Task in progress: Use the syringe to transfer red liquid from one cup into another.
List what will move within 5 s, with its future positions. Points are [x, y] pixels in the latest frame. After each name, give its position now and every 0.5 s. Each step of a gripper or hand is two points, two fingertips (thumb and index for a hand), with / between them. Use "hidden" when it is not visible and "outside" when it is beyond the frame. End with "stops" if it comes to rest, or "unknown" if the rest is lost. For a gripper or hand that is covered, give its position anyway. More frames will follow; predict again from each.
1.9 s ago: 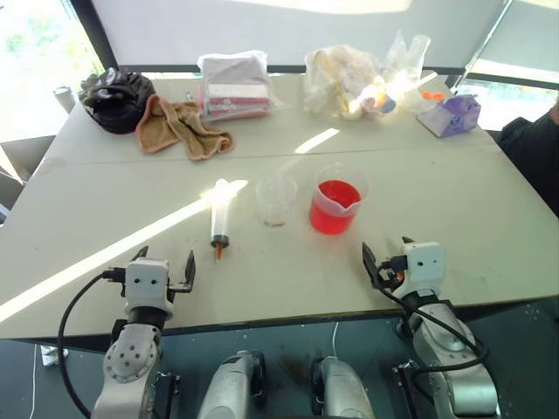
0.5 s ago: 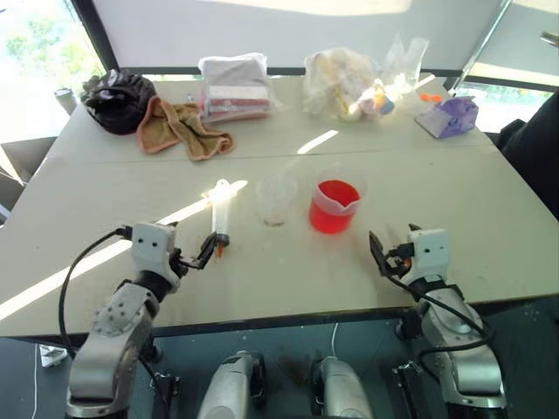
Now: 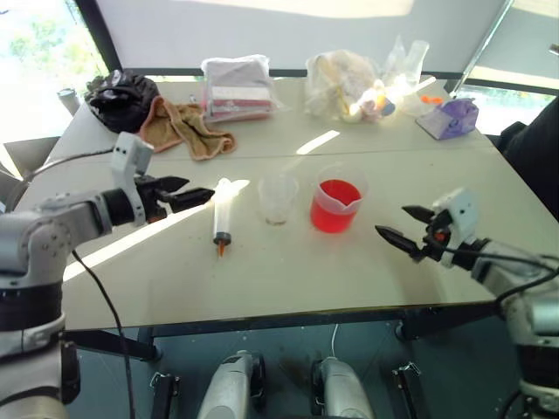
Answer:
clear syringe with orange tip: [221, 216] [221, 216] [221, 216] [221, 215] [222, 214] [229, 185] [246, 117] [290, 96] [320, 129] [349, 162] [356, 168]
left gripper: [190, 181]/[215, 192] [212, 187]/[225, 192] [212, 182]/[229, 188] [213, 187]/[231, 192] [214, 192]/[232, 197] [224, 164]/[241, 169] [248, 93]/[261, 97] [292, 77]/[309, 82] [322, 106]/[342, 116] [351, 136]/[374, 150] [358, 142]/[381, 158]
right gripper: [375, 226]/[402, 207] [374, 200]/[383, 162] [352, 206]/[356, 166] [351, 201]/[357, 161] [350, 197]/[358, 156] [350, 193]/[360, 153] [352, 190]/[365, 148] [360, 172]/[380, 135] [367, 143]/[396, 115] [375, 113]/[413, 94] [373, 119]/[412, 103]

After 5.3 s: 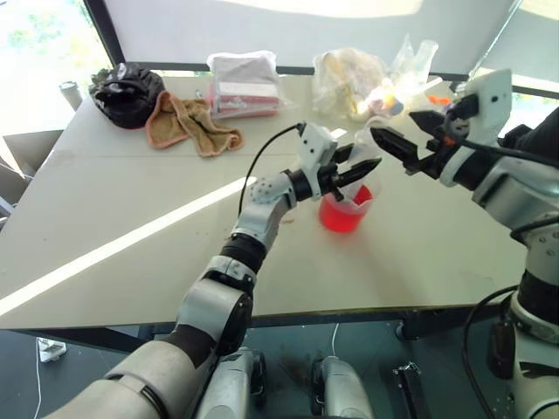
clear syringe with orange tip: [357, 168] [357, 168] [353, 163] [356, 157] [357, 155] [360, 153] [365, 147] [365, 108] [338, 75] [302, 109] [298, 129]
left gripper: [358, 143]/[382, 159] [358, 143]/[381, 158] [350, 138]/[374, 152] [353, 134]/[378, 149] [354, 136]/[379, 150] [357, 136]/[382, 152] [361, 132]/[386, 147] [358, 93]/[388, 106] [330, 61]/[363, 71] [294, 98]/[323, 108] [293, 115]/[320, 127]
right gripper: [370, 128]/[409, 113] [372, 124]/[385, 119] [365, 117]/[372, 113] [372, 107]/[379, 104] [376, 102]/[383, 98] [375, 98]/[395, 93] [386, 96]/[421, 89] [412, 94]/[430, 90] [399, 90]/[404, 90] [360, 85]/[374, 83] [323, 90]/[350, 82]

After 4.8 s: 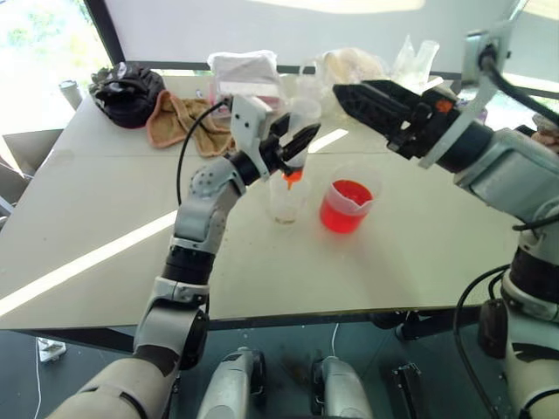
clear syringe with orange tip: [299, 125] [297, 132] [295, 138] [293, 143] [297, 145] [296, 146] [294, 146] [290, 142] [290, 122] [265, 116] [227, 180]
left gripper: [293, 112]/[321, 124] [292, 118]/[318, 130] [290, 123]/[315, 134] [289, 127]/[313, 137] [291, 128]/[315, 139] [290, 126]/[315, 137] [289, 125]/[313, 136] [284, 122]/[308, 134] [282, 103]/[308, 115] [255, 95]/[282, 98] [226, 161]/[239, 165]
right gripper: [333, 86]/[360, 82] [319, 89]/[340, 83] [311, 87]/[324, 83] [305, 86]/[312, 84] [305, 93]/[312, 89] [302, 99]/[310, 95] [295, 105]/[307, 100] [278, 118]/[308, 105] [310, 121]/[342, 105] [356, 108]/[381, 100] [349, 125]/[377, 119]

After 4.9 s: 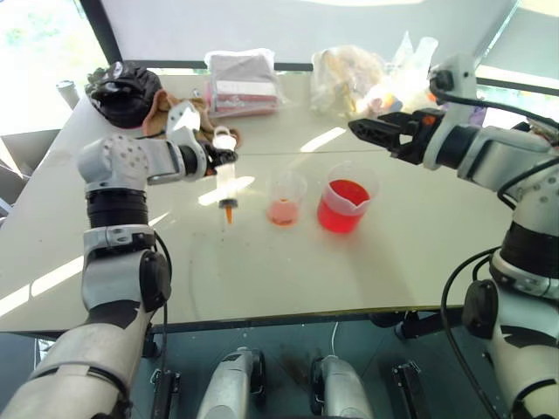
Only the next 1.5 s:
clear syringe with orange tip: [225, 173] [233, 209] stops
left gripper: [224, 154]/[238, 157] [232, 190]/[247, 195] [217, 167]/[232, 171] [210, 154]/[225, 157]
right gripper: [348, 124]/[376, 118] [350, 128]/[379, 123] [353, 155]/[379, 138] [351, 182]/[371, 155]
human hand: outside [533, 131]/[546, 140] [527, 129]/[539, 137] [523, 128]/[535, 136]

